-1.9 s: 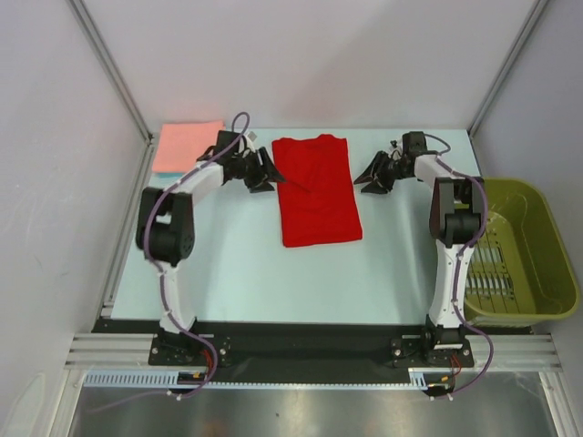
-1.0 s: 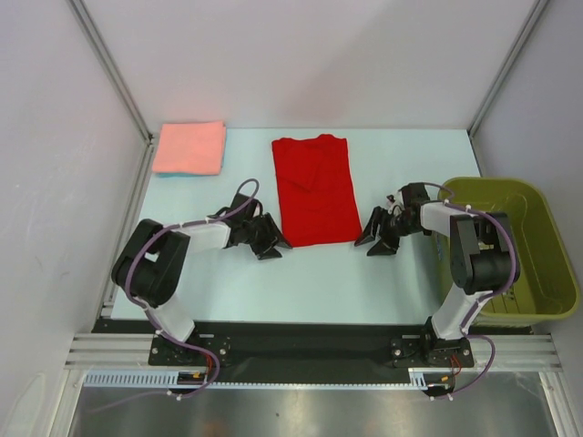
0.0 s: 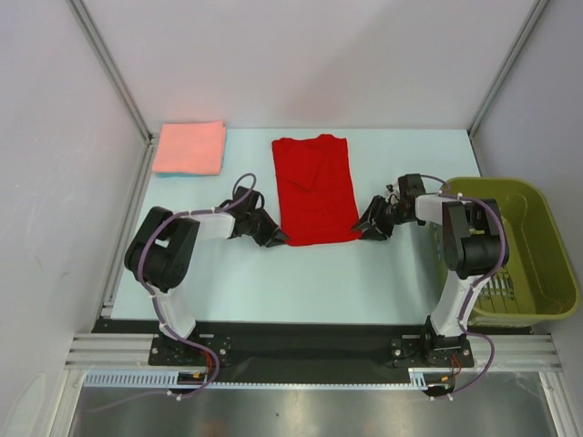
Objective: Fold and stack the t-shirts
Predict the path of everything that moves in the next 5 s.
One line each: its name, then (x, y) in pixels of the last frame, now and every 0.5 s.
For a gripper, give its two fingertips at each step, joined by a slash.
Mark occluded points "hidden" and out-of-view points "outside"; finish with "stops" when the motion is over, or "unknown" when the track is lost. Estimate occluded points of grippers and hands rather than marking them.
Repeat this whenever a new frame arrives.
red t-shirt: (316, 190) (314, 197) (312, 238) (312, 239) (313, 223) (313, 207) (313, 196) stops
robot's left gripper: (286, 241)/(288, 239) (282, 248)/(282, 248) (270, 300)/(270, 300) (272, 273)/(272, 273) (282, 188)/(282, 188) (283, 179)/(283, 179) (283, 172)/(283, 172) (265, 171)/(276, 164) (298, 158)/(302, 155) (295, 168)/(297, 164) (283, 158)/(288, 151)
robot's right gripper: (353, 230)/(360, 237) (354, 245)/(354, 245) (351, 302)/(351, 302) (353, 274)/(353, 274) (343, 197)/(343, 197) (346, 184)/(346, 184) (347, 178)/(347, 178) (359, 154)/(365, 161) (323, 168)/(324, 168) (327, 170)/(327, 170) (346, 154)/(346, 154)

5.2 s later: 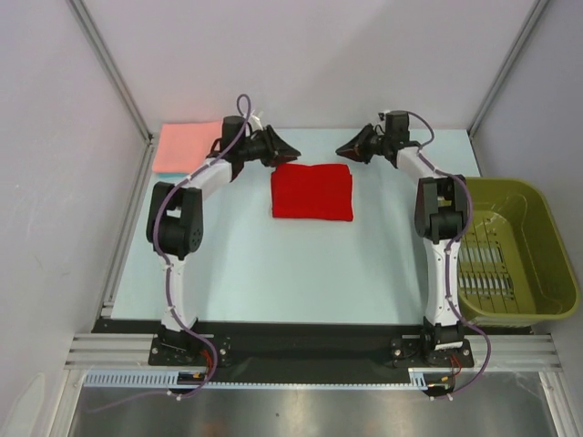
robot's left gripper: (297, 158)/(300, 154) (292, 212)/(293, 211) (278, 214)/(281, 212) (243, 203)/(251, 199) (222, 236)/(231, 226) (216, 239)/(225, 227) (222, 234)/(235, 212) (258, 203)/(269, 181) (277, 192)/(288, 170) (283, 184)/(292, 167) (290, 174)/(290, 174)
robot's right gripper: (336, 153)/(337, 154) (320, 218)/(320, 218) (348, 205)/(348, 205) (317, 191)/(336, 185) (288, 234)/(295, 209) (280, 231)/(283, 214) (280, 214)/(280, 214) (288, 195)/(288, 195) (288, 189)/(288, 189) (288, 189)/(288, 189) (289, 186)/(290, 185)

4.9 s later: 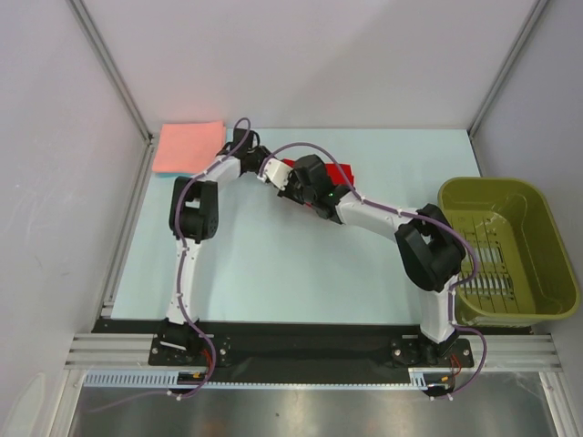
red t-shirt: (313, 189) (299, 184) (268, 165) (239, 147) (224, 134) (217, 129) (207, 123) (201, 128) (197, 133) (192, 139) (194, 140)
robot's left gripper: (288, 176)/(291, 172) (282, 167)/(282, 167) (254, 129)/(254, 129) (234, 113)/(234, 113) (216, 99)/(216, 99) (207, 96)/(207, 96) (196, 93)/(196, 93) (190, 98)/(190, 98) (186, 103)/(186, 103) (170, 112)/(172, 111) (175, 119)/(176, 118)
robot's right gripper: (289, 186)/(289, 186) (315, 193)/(335, 176) (344, 230)/(366, 216) (341, 236)/(363, 222) (339, 239)/(360, 225) (338, 242)/(358, 229) (331, 239)/(352, 226) (323, 237)/(343, 224) (313, 235)/(333, 222) (308, 233)/(327, 220) (307, 237)/(327, 223)

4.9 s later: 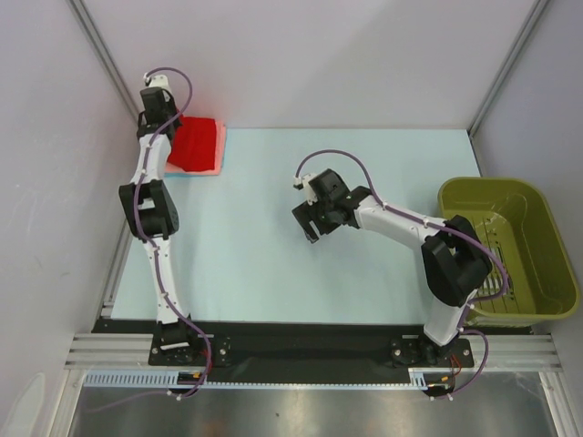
red t-shirt: (191, 143) (207, 129) (233, 115) (231, 124) (223, 126) (217, 130) (206, 130) (200, 135) (196, 138) (187, 143) (186, 143)
robot's left gripper: (172, 118)/(172, 118) (200, 100)/(201, 100) (212, 87)/(213, 87) (216, 97)/(217, 97) (217, 99)/(218, 98) (205, 107)/(206, 107) (188, 98)/(189, 98) (182, 108)/(183, 107) (174, 115)/(175, 115) (145, 116)/(164, 112) (178, 115)/(201, 110)
robot's right gripper: (308, 237)/(328, 223) (312, 244)/(333, 229) (318, 250)/(339, 234) (317, 249)/(338, 234) (316, 250)/(337, 235) (311, 247)/(332, 232) (306, 245)/(327, 230) (301, 241)/(322, 227) (301, 241)/(321, 228) (302, 242)/(325, 228) (312, 236)/(337, 225)

